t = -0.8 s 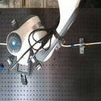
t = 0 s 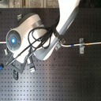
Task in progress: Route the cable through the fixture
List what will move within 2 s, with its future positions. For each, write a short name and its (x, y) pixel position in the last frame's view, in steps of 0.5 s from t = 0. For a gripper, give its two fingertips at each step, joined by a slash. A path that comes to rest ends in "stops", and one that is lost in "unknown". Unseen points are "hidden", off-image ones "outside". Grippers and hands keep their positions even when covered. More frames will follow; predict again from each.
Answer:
robot's right gripper: (31, 45)/(31, 44) (31, 45)/(31, 44) (30, 42)/(31, 41) (33, 43)/(33, 42) (36, 39)/(37, 39)

